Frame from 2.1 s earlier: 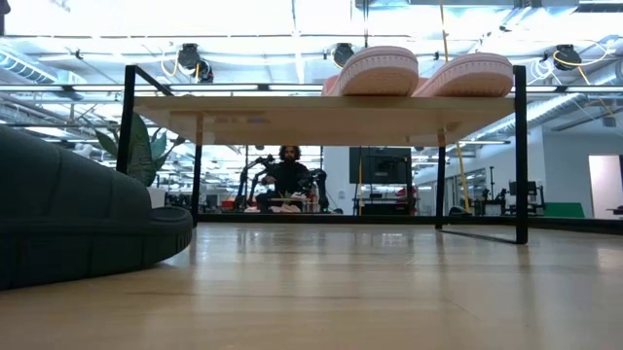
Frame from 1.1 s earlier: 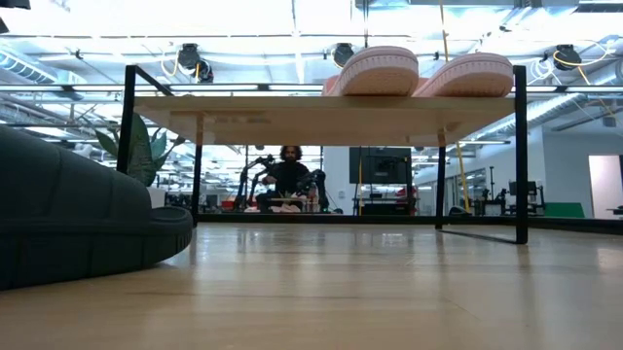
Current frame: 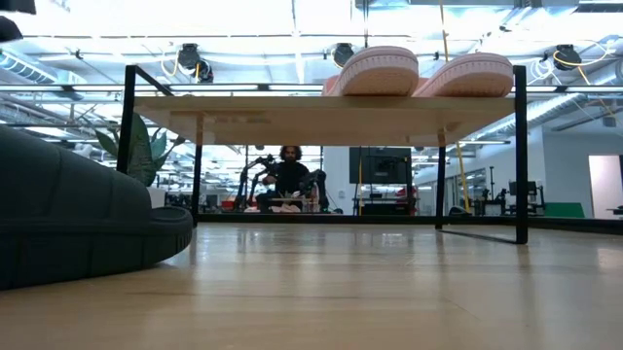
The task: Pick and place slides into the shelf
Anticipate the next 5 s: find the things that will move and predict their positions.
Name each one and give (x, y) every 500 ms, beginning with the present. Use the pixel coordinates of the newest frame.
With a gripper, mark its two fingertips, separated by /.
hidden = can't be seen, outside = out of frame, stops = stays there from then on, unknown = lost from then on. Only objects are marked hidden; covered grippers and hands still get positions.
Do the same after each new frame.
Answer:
black slide sandal: hidden hidden hidden (42, 105) (128, 67) (214, 29) (227, 64) (218, 64) (197, 77) (198, 77) (188, 59)
robot's left gripper: outside (16, 183)/outside (14, 205)/(14, 205) outside outside (241, 36)/(241, 36) (249, 79)/(249, 79) (241, 81)/(241, 81) (230, 100)/(230, 100) (228, 101)/(227, 104) (222, 86)/(221, 92)

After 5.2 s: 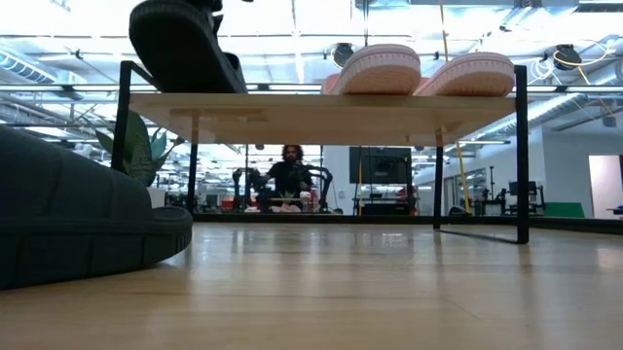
black slide sandal: (184, 52) (188, 59) (192, 67) (196, 67) (199, 61) (196, 62) (192, 64) (188, 68) (184, 74) stops
wooden shelf with black legs: (320, 129) (319, 129) (319, 129) (319, 129) (320, 129) (320, 129) (319, 129) (314, 130) (308, 131) stops
pink slide sandal: (375, 71) (374, 71) (372, 71) (373, 71) (374, 71) (373, 71) (372, 71) (366, 72) (357, 74) stops
pink slide sandal: (466, 77) (465, 77) (464, 77) (464, 77) (465, 77) (465, 77) (464, 77) (457, 77) (447, 78) stops
robot's left gripper: (220, 77)/(219, 81) (222, 77)/(221, 80) (222, 89)/(222, 93) (228, 89)/(228, 93) (230, 88)/(230, 89) (228, 84)/(228, 84) (224, 88)/(223, 88) (220, 93)/(220, 93) (210, 97)/(210, 98) (209, 98)/(208, 99) (209, 97)/(206, 103)

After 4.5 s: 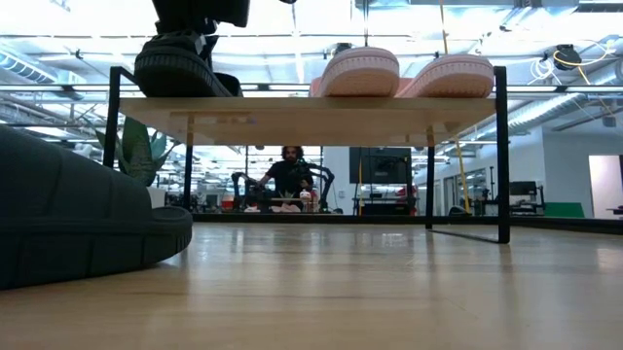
black slide sandal: (184, 74) (185, 74) (185, 74) (185, 74) (185, 74) (185, 74) (185, 74) (185, 74) (179, 76) (170, 76) (164, 77)
wooden shelf with black legs: (308, 131) (308, 131) (309, 131) (309, 131) (309, 131) (309, 131) (309, 131) (309, 131) (302, 132) (295, 132) (291, 133)
pink slide sandal: (357, 74) (358, 74) (359, 74) (359, 74) (359, 74) (359, 74) (359, 74) (359, 74) (350, 75) (344, 75) (339, 75)
pink slide sandal: (447, 78) (448, 78) (449, 78) (449, 78) (449, 78) (449, 78) (449, 78) (449, 78) (438, 78) (431, 78) (426, 78)
robot's left gripper: (209, 98)/(208, 99) (209, 97)/(206, 103) (211, 89)/(207, 95) (211, 86)/(207, 93) (208, 82)/(205, 87) (221, 47)/(220, 47) (259, 33)/(260, 24) (265, 90)/(268, 85) (251, 104)/(256, 103) (240, 103)/(244, 102) (213, 101)/(215, 101)

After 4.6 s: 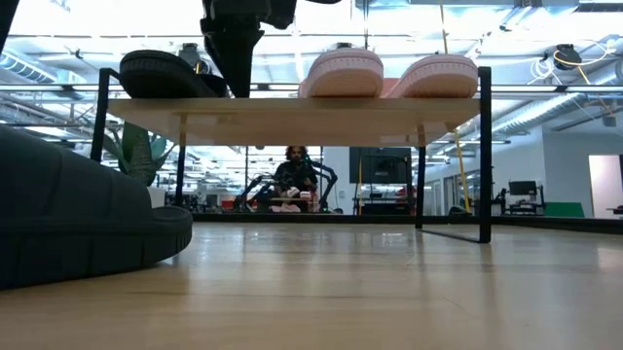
black slide sandal: (168, 76) (163, 77) (157, 78) stops
black slide sandal: (76, 214) (76, 214) (76, 214) (76, 214) (76, 214) (76, 214) (76, 214) (76, 213) (76, 213) (77, 213) (81, 197)
pink slide sandal: (343, 75) (338, 75) (333, 76) stops
pink slide sandal: (430, 78) (425, 78) (421, 78) stops
robot's left gripper: (242, 101)/(246, 99) (211, 101)/(212, 101) (231, 49)/(234, 43) outside outside (56, 2)/outside outside (26, 113)/outside outside (5, 154)/outside (75, 183)/(26, 203)

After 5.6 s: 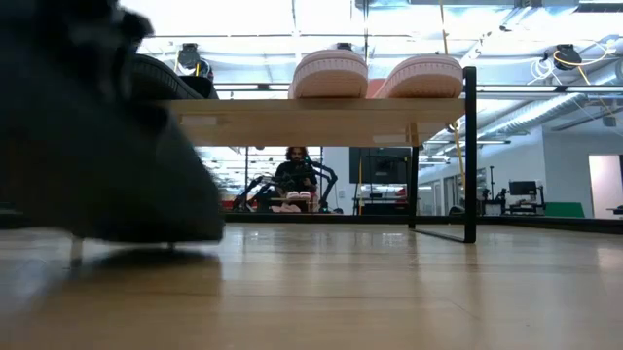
black slide sandal: (153, 79) (153, 79) (153, 79) (153, 79) (153, 79) (153, 79) (156, 79) (163, 78) stops
black slide sandal: (92, 151) hidden (274, 19) (250, 43) (248, 48) (245, 54) (247, 61) (250, 70) (252, 77) stops
wooden shelf with black legs: (282, 133) (282, 133) (282, 133) (282, 133) (282, 133) (282, 133) (286, 133) (294, 133) stops
pink slide sandal: (329, 76) (329, 76) (329, 76) (329, 76) (329, 76) (329, 76) (333, 76) (340, 76) stops
pink slide sandal: (417, 78) (417, 78) (417, 78) (417, 78) (417, 78) (417, 78) (421, 78) (428, 78) stops
robot's left gripper: (129, 170)/(129, 171) outside (266, 16)/(266, 16) (253, 53)/(253, 53) (248, 59)/(248, 59) (251, 61)/(251, 61) (250, 82)/(250, 82) (263, 86)/(263, 86) (259, 108)/(259, 108) (261, 107)/(261, 110) (260, 105)/(262, 113)

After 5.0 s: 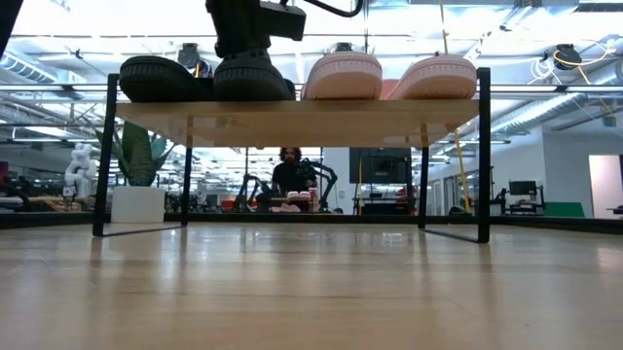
robot's left gripper: (260, 105)/(262, 113) (268, 93)/(272, 103) (267, 91)/(272, 102) (252, 64)/(258, 67) outside outside outside outside outside (129, 8)/outside (154, 51)/(135, 15)
robot's right gripper: outside outside outside outside outside outside outside outside/(513, 8) outside outside/(521, 12) (531, 6)/(521, 28)

